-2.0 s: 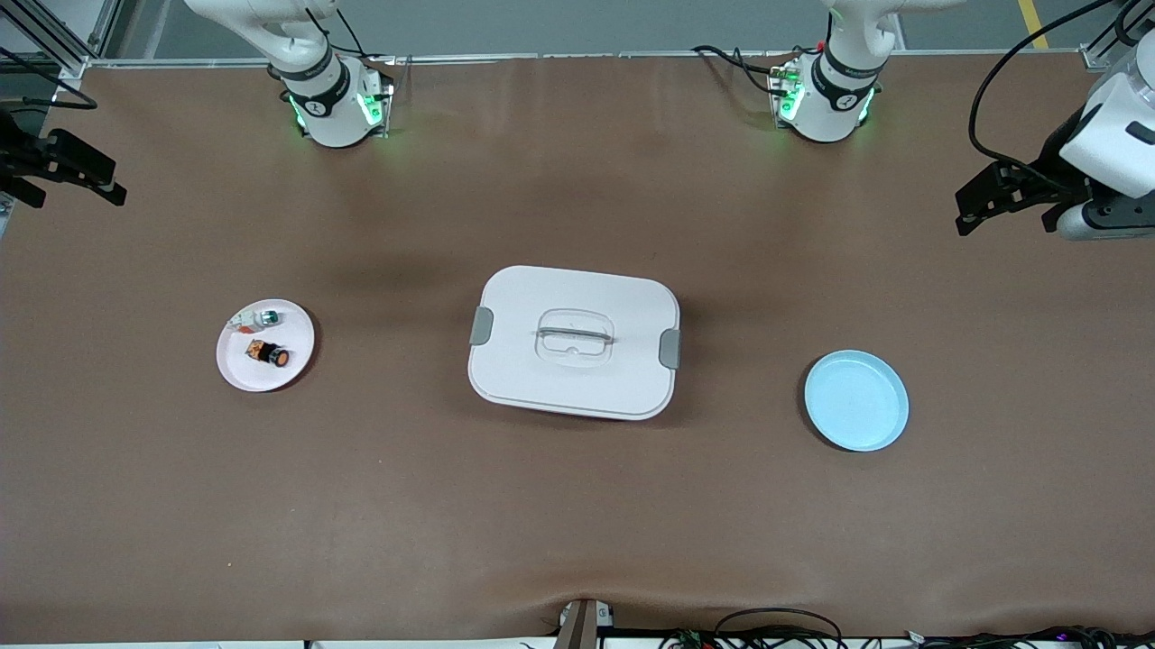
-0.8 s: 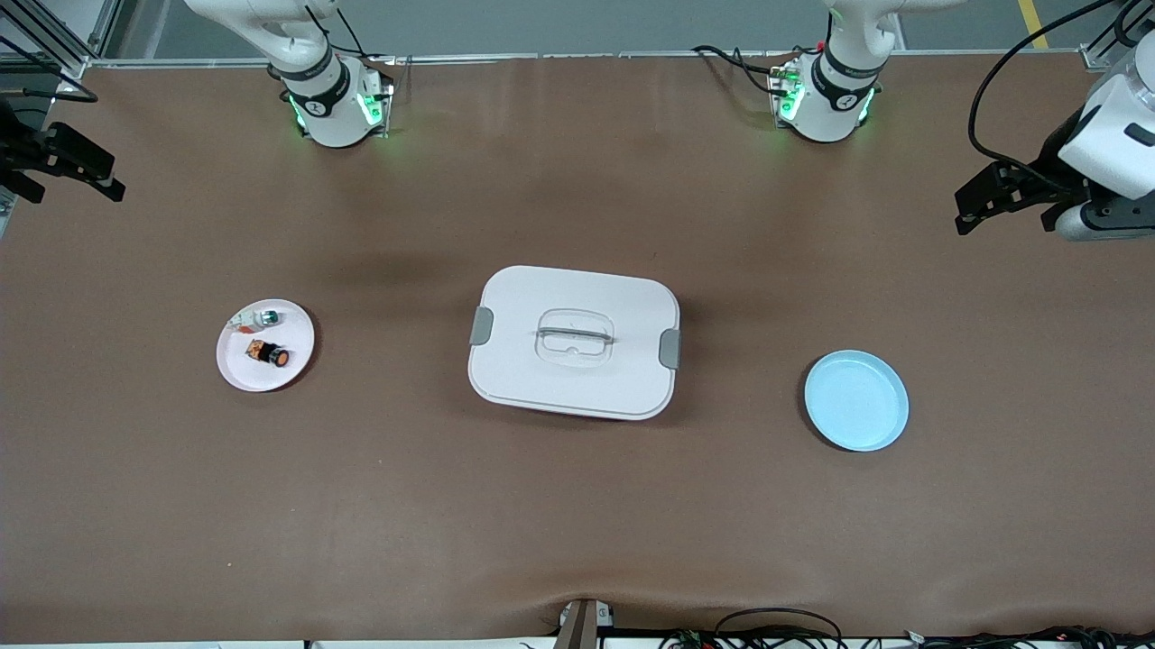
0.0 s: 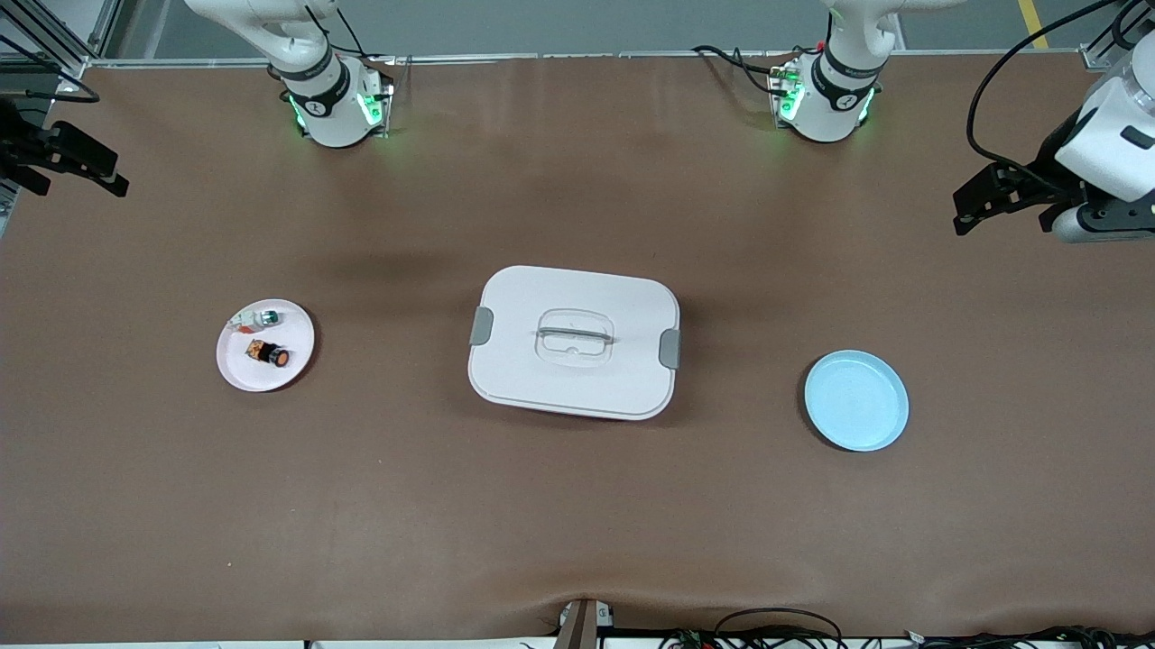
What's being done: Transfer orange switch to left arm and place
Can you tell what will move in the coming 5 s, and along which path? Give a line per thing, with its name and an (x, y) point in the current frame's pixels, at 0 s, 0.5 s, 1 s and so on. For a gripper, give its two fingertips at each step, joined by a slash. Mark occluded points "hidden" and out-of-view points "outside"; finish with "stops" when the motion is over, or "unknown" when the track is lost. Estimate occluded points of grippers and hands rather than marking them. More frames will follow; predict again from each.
robot's left gripper: (959, 229)/(1037, 226) (958, 229)/(1036, 226) (957, 229)/(1035, 226) (956, 230)/(1034, 226) (954, 230)/(1032, 227) (953, 230)/(1030, 227) (935, 228)/(1011, 227) (875, 235)/(944, 241) (849, 257)/(914, 264) (840, 275)/(903, 281) (842, 277)/(905, 282)
robot's right gripper: (52, 190)/(124, 191) (61, 183)/(130, 185) (117, 239)/(177, 243) (107, 244)/(166, 250) (117, 271)/(173, 280) (160, 303)/(206, 320) (186, 318)/(228, 336) (196, 322)/(236, 343) (219, 333)/(257, 352) (231, 343)/(269, 361) (237, 349)/(275, 367)

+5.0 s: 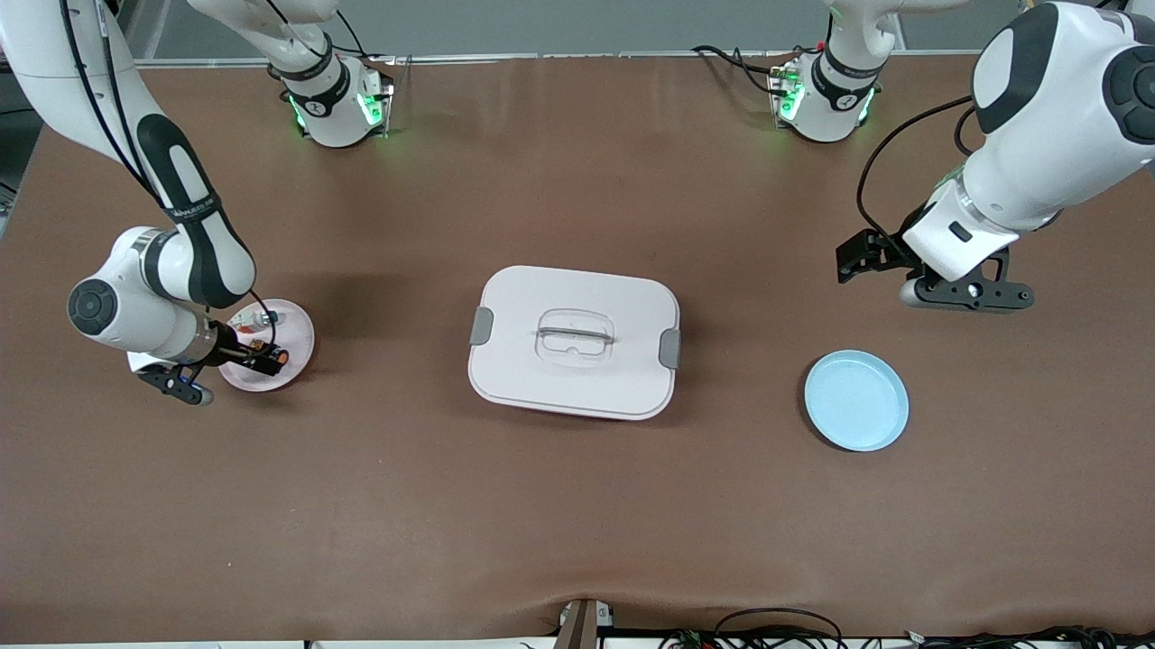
orange and black switch: (267, 353) (267, 353) (267, 353) (267, 353) (271, 351) (330, 334) (403, 316) (478, 298) (538, 296) (560, 297) (568, 297)
robot's left gripper: (842, 277)/(905, 282) (840, 282)/(903, 287) (841, 282)/(903, 288) (841, 282)/(903, 288) (840, 283)/(903, 288) (840, 283)/(903, 288) (841, 282)/(904, 287) (829, 268)/(890, 278) (757, 238)/(809, 257) (687, 242)/(733, 263) (636, 264)/(672, 279)
robot's right gripper: (237, 349)/(275, 367) (241, 349)/(280, 367) (244, 349)/(282, 366) (242, 349)/(282, 364) (254, 345)/(284, 356) (307, 324)/(335, 345) (427, 291)/(449, 321) (494, 278)/(508, 316) (544, 281)/(552, 323) (573, 283)/(580, 326) (574, 283)/(581, 326)

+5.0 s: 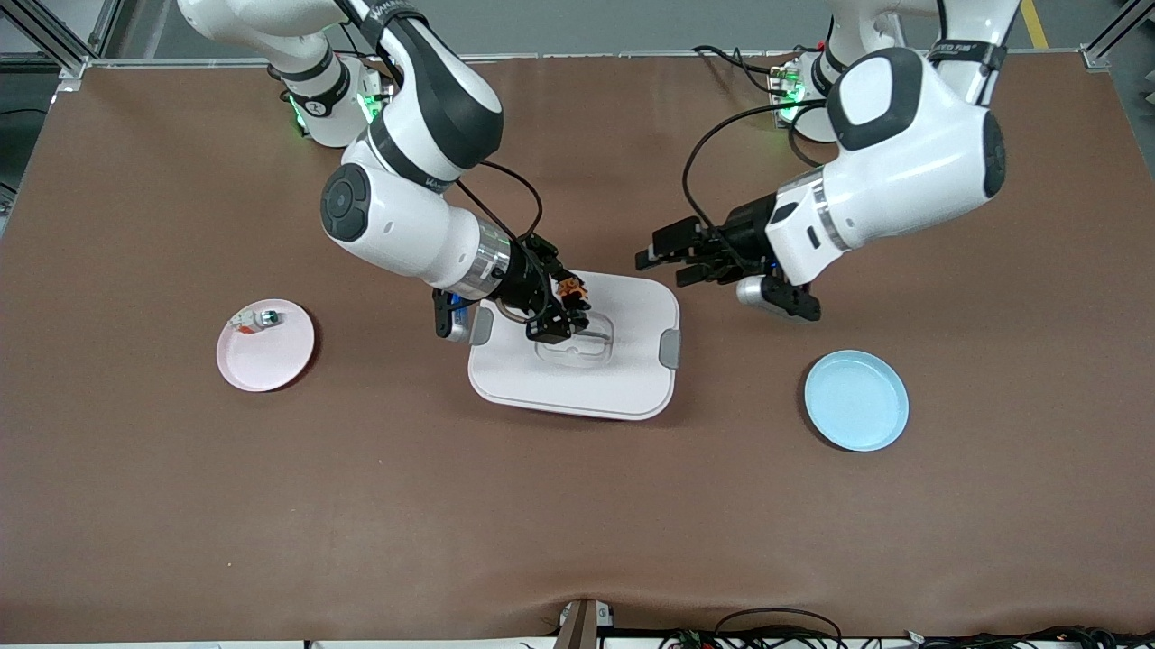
orange and black switch: (568, 297) (568, 297) (569, 297) (575, 295) (581, 297) (582, 299) (599, 311) (629, 332) (751, 352) (853, 365) (859, 381)
robot's left gripper: (637, 264)/(674, 279) (596, 293)/(630, 303) (582, 302)/(614, 311) (570, 294)/(601, 304) (571, 300)/(590, 306) (572, 301)/(589, 307) (577, 305)/(593, 310) (619, 323)/(636, 330) (739, 340)/(758, 349) (861, 351)/(877, 365) (890, 376)/(899, 394)
robot's right gripper: (574, 283)/(581, 326) (574, 283)/(581, 326) (575, 283)/(582, 326) (582, 279)/(588, 322) (587, 282)/(593, 325) (587, 283)/(593, 326) (581, 277)/(589, 335) (539, 285)/(556, 340) (435, 277)/(479, 314) (326, 273)/(386, 286) (221, 268)/(286, 271)

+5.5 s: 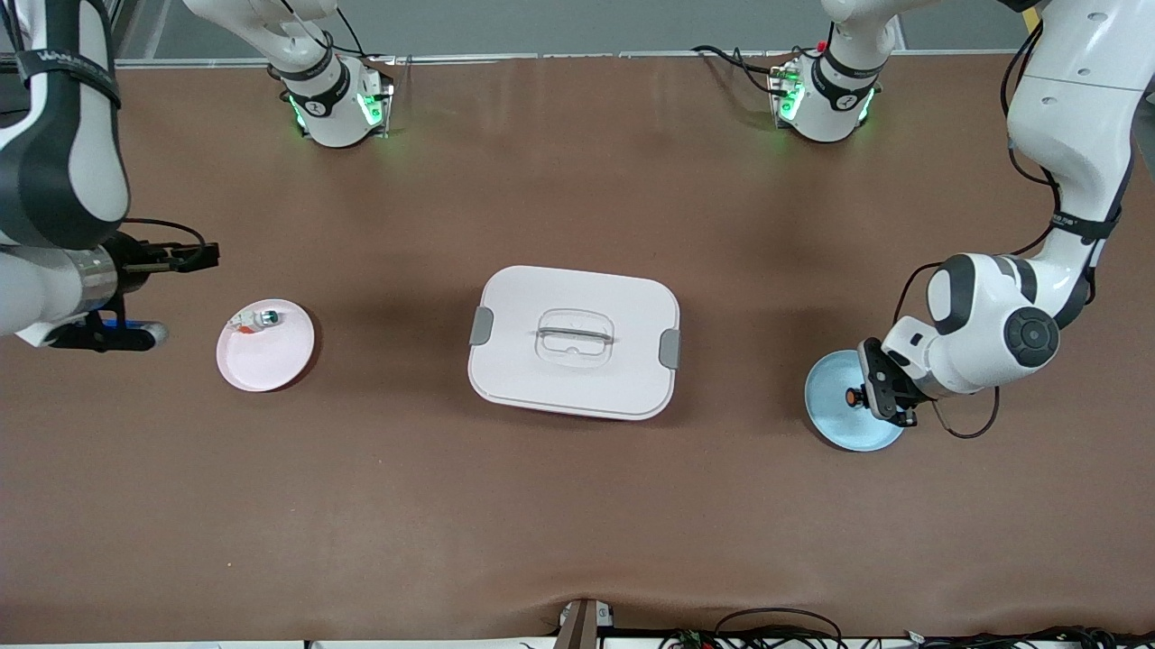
robot's left gripper: (866, 388)/(870, 405) (863, 387)/(866, 405) (863, 385)/(866, 406) (865, 379)/(886, 426) (835, 362)/(878, 402) (842, 356)/(901, 379) (867, 345)/(934, 348) (944, 334)/(1016, 329) (973, 274)/(1055, 269) (989, 237)/(1071, 234) (993, 211)/(1073, 212)
robot's right gripper: (152, 247)/(216, 249) (138, 242)/(202, 244) (125, 242)/(189, 243) (90, 236)/(157, 239) (93, 231)/(163, 234) (89, 227)/(161, 230) (80, 222)/(151, 224) (80, 223)/(151, 225) (74, 222)/(146, 224) (65, 221)/(138, 223) (59, 215)/(133, 217)

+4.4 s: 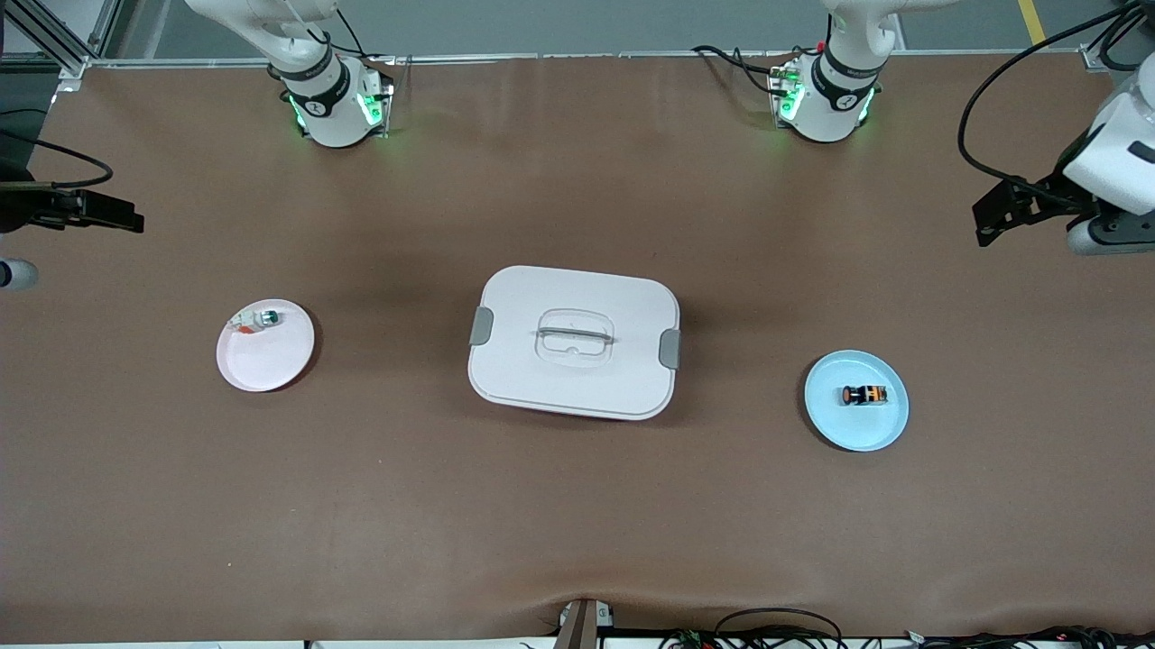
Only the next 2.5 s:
robot's left gripper: (983, 240)/(1065, 236) (995, 216)/(1075, 216) (970, 207)/(1049, 204) (971, 207)/(1049, 203) (981, 207)/(1061, 202) (981, 209)/(1060, 205)
robot's right gripper: (68, 222)/(140, 224) (59, 215)/(133, 218) (62, 211)/(135, 218) (62, 211)/(135, 218) (60, 201)/(133, 208) (65, 197)/(138, 204)

